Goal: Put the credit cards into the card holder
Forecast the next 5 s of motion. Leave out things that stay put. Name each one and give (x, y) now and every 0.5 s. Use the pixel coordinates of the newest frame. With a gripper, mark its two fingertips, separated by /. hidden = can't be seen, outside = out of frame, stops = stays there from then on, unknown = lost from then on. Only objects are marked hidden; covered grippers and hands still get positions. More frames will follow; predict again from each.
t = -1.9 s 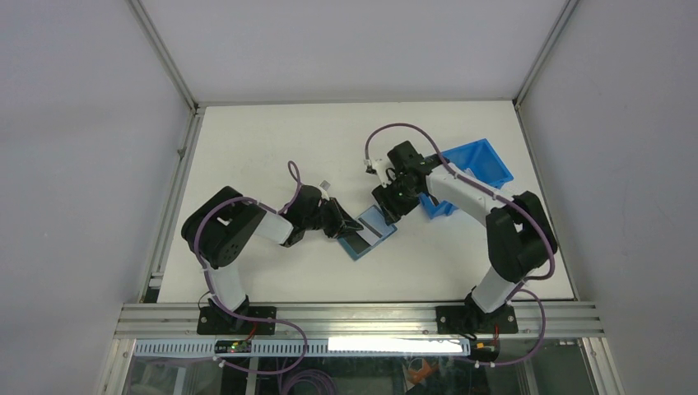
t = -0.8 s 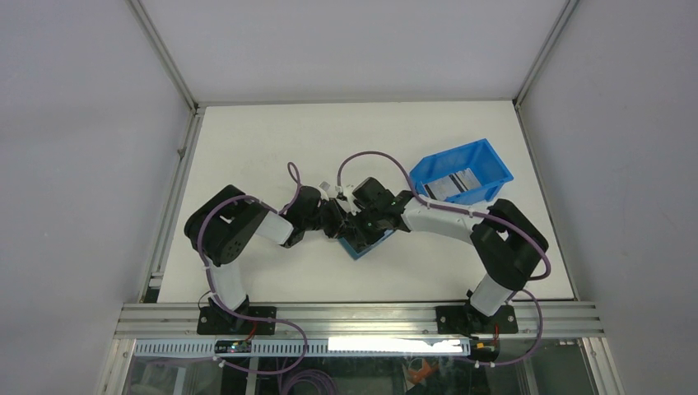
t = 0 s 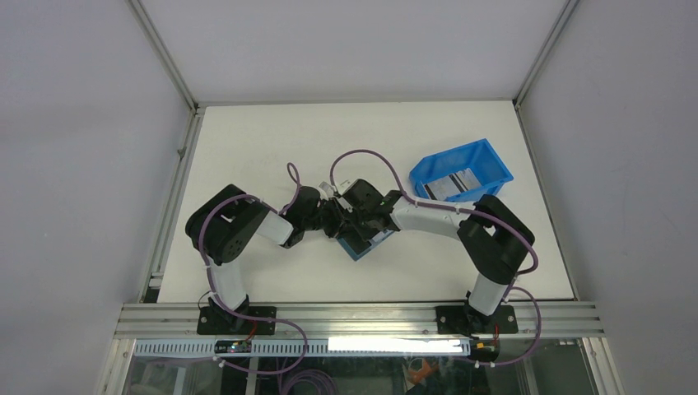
robot's left gripper: (361, 229)/(364, 226) (361, 229)/(364, 225) (352, 228)/(357, 224) (321, 213)/(332, 209) (294, 238)/(310, 226) (301, 252)/(314, 237) (320, 256)/(334, 243) (339, 248)/(349, 238) (346, 246)/(350, 242) stops
robot's right gripper: (363, 234)/(364, 233) (364, 233)/(369, 228) (373, 225)/(381, 217) (384, 227)/(391, 215) (380, 232)/(386, 221) (377, 234)/(386, 224) (376, 223)/(384, 216) (377, 222)/(385, 216) (377, 224)/(385, 218) (375, 226)/(380, 222) (369, 229)/(374, 226)

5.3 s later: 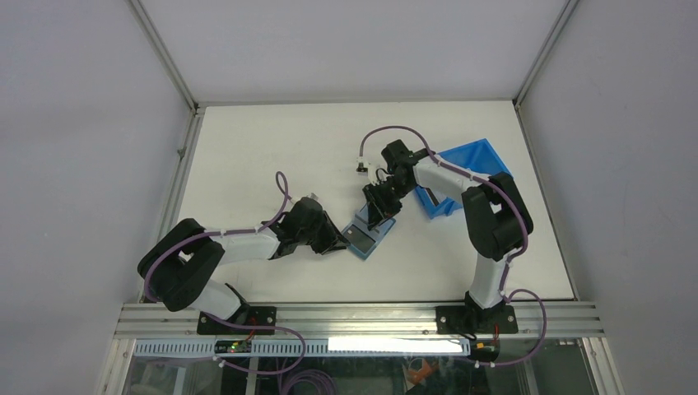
robot's right gripper: (369, 228)/(372, 227) (365, 229)/(371, 228) (364, 228)/(366, 228) (365, 232)/(365, 232) (367, 238)/(373, 235) (362, 253)/(372, 238) (370, 242)/(373, 237) stops

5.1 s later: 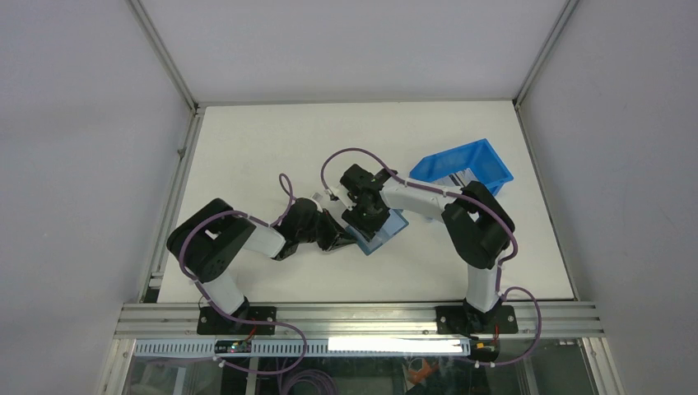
robot's left gripper: (356, 239)/(356, 239) (355, 239)/(355, 239) (355, 238)/(355, 238) (352, 240)/(353, 239) (341, 238)/(345, 236) (331, 232)/(336, 229) (311, 217)/(323, 211) (291, 220)/(305, 208) (309, 230)/(322, 214) (313, 229)/(326, 213) (314, 229)/(327, 213)
robot's right gripper: (368, 240)/(375, 231) (374, 232)/(379, 227) (381, 222)/(392, 214) (394, 215)/(406, 207) (379, 226)/(383, 222) (366, 236)/(368, 235) (349, 240)/(351, 237) (416, 181)/(433, 172) (419, 196)/(438, 190) (411, 201)/(427, 194) (413, 200)/(427, 193)

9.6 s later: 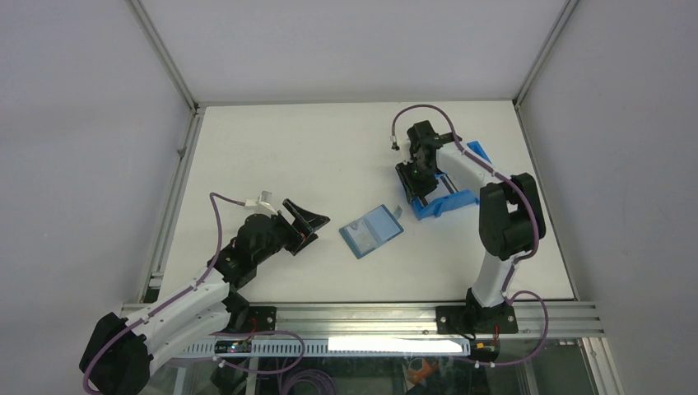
grey card with black stripe: (440, 189) (440, 189) (438, 189) (438, 187) (436, 183) (434, 177) stops
robot's left gripper: (315, 234)/(327, 217) (315, 234)/(327, 218) (315, 234)/(327, 218) (316, 235)/(328, 219) (347, 205)/(360, 196) (398, 163)/(409, 162) (417, 158)/(421, 158) (430, 159)/(430, 159) stops
robot's right gripper: (409, 201)/(416, 198) (412, 199)/(416, 197) (415, 197)/(417, 196) (421, 195)/(421, 195) (440, 175)/(440, 175) (439, 163)/(439, 163) (436, 166)/(436, 166) stops

